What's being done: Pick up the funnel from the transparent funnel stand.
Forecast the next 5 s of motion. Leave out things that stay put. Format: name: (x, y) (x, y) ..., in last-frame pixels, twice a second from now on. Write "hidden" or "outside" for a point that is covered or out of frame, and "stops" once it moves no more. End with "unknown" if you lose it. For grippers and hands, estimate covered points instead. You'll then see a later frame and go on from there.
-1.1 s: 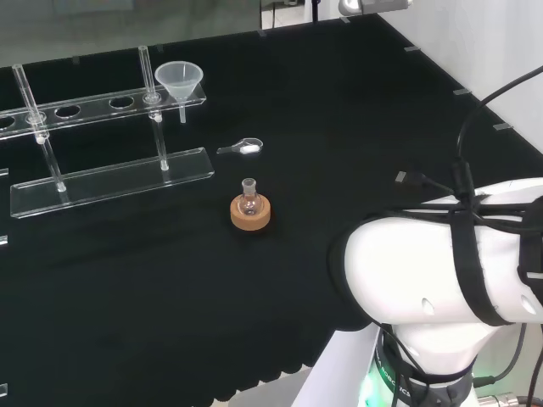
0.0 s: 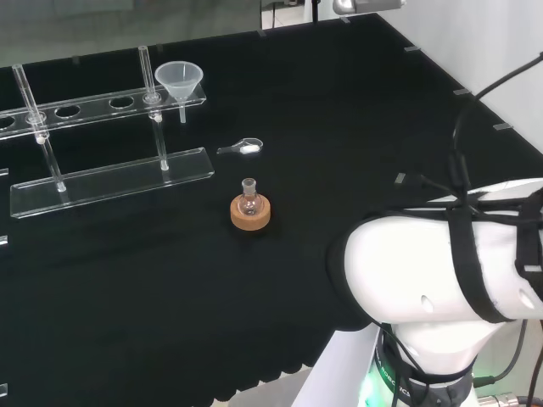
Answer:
robot's hand: outside outside outside outside (161, 3) (154, 44) (161, 60) (163, 70) (175, 74) (169, 72) (181, 73)

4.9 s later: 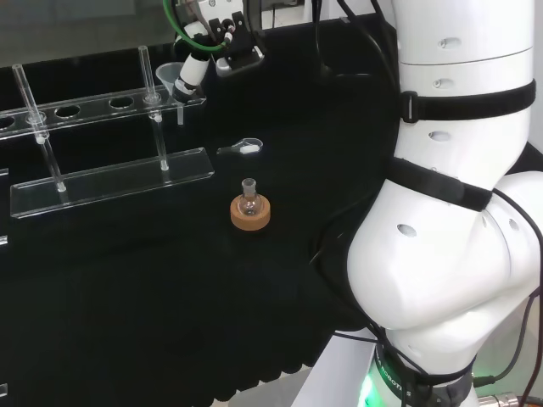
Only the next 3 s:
translucent plastic funnel: (180, 87) (180, 87) (180, 87) (180, 87) (181, 87) (181, 63) (181, 30)
robot's hand: (188, 74) (173, 75) (185, 75) (175, 84) (175, 86) (172, 64) (174, 29)

